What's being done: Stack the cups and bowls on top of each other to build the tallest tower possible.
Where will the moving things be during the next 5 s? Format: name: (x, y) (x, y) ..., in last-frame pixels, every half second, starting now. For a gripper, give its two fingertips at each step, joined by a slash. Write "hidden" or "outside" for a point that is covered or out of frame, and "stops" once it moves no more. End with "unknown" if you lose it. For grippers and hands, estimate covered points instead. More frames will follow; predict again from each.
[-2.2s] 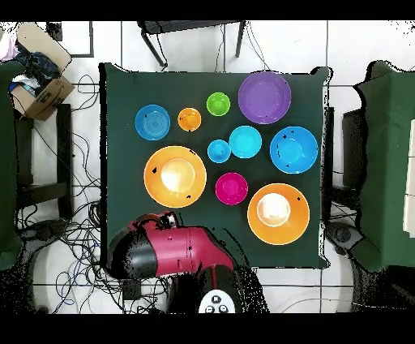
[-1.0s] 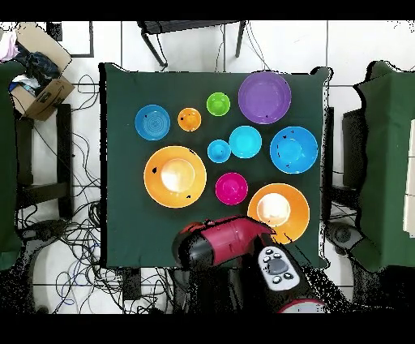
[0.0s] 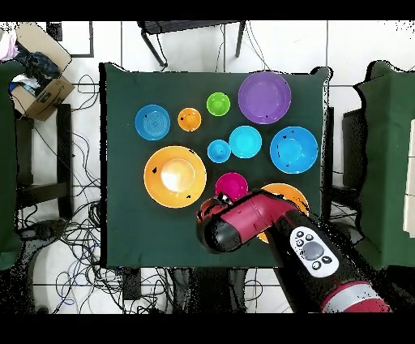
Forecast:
gripper: (207, 199)/(216, 190) (210, 191)/(219, 182) (222, 190)/(231, 182) (222, 192)/(230, 184) (220, 195)/(228, 187) (223, 195)/(231, 186) (221, 198)/(229, 189) (221, 197)/(230, 188) (225, 196)/(233, 187) (223, 195)/(232, 186) (221, 198)/(229, 189)

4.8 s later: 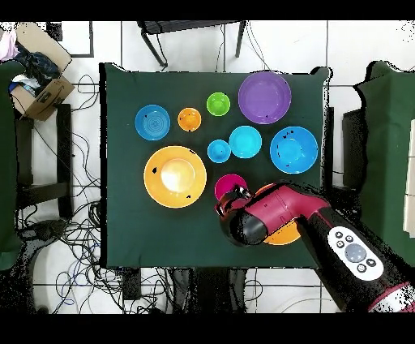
pink cup: (231, 190) (231, 190) (231, 190) (231, 190) (231, 190) (231, 190) (231, 192) (229, 198) (229, 200) (226, 201) (226, 199)
gripper: (223, 196)/(231, 187) (220, 200)/(228, 190) (220, 204)/(227, 194) (218, 206)/(223, 196) (220, 208)/(224, 198) (222, 211)/(225, 201) (223, 217)/(226, 207) (224, 225)/(227, 214) (226, 226)/(229, 215) (231, 221)/(234, 211) (233, 212)/(236, 202)

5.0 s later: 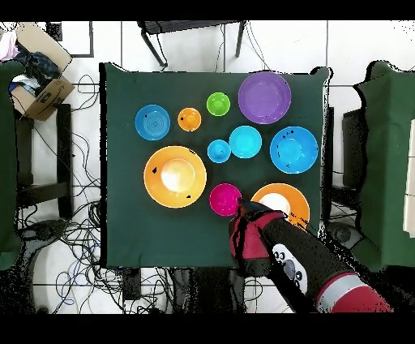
gripper: (233, 212)/(236, 202) (229, 212)/(233, 202) (223, 215)/(226, 205) (220, 217)/(223, 207) (218, 218)/(221, 208) (216, 219)/(218, 209) (219, 217)/(221, 207) (221, 214)/(222, 207) (220, 209)/(220, 209) (219, 213)/(219, 213) (219, 215)/(219, 215)

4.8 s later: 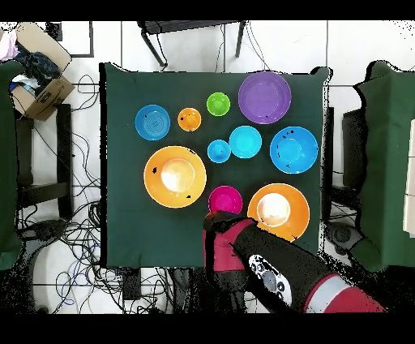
pink cup: (226, 203) (231, 202) (229, 201) (209, 202) (180, 207) (171, 205) (170, 193) (168, 184) (162, 181) (165, 183) (169, 183)
gripper: (219, 216)/(219, 216) (222, 214)/(222, 214) (221, 213)/(221, 213) (202, 212)/(202, 212) (175, 220)/(175, 220) (163, 218)/(163, 218) (162, 205)/(162, 205) (161, 194)/(161, 194) (156, 192)/(156, 192) (158, 194)/(158, 194) (164, 195)/(164, 195)

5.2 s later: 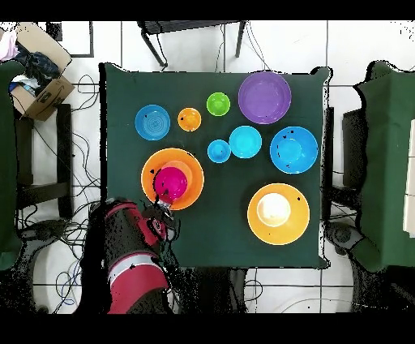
pink cup: (171, 183) (168, 180) (170, 177) (172, 177) (172, 177) stops
gripper: (165, 194)/(165, 194) (163, 192)/(163, 192) (164, 187)/(164, 187) (166, 187)/(166, 187) (165, 189)/(168, 184) (166, 189)/(171, 181) (164, 189)/(170, 181) (164, 188)/(175, 183) (165, 183)/(177, 177) (200, 181)/(213, 174) (224, 182)/(237, 175)

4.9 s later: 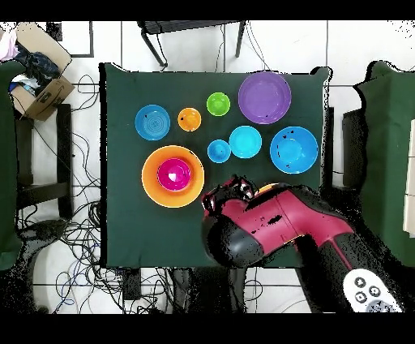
gripper: (220, 183)/(233, 176) (242, 173)/(255, 166) (255, 162)/(269, 156) (260, 162)/(273, 157) (261, 168)/(274, 162) (252, 172)/(265, 166) (243, 181)/(254, 174) (240, 184)/(251, 177) (243, 190)/(253, 182) (246, 196)/(256, 188) (251, 201)/(261, 194)

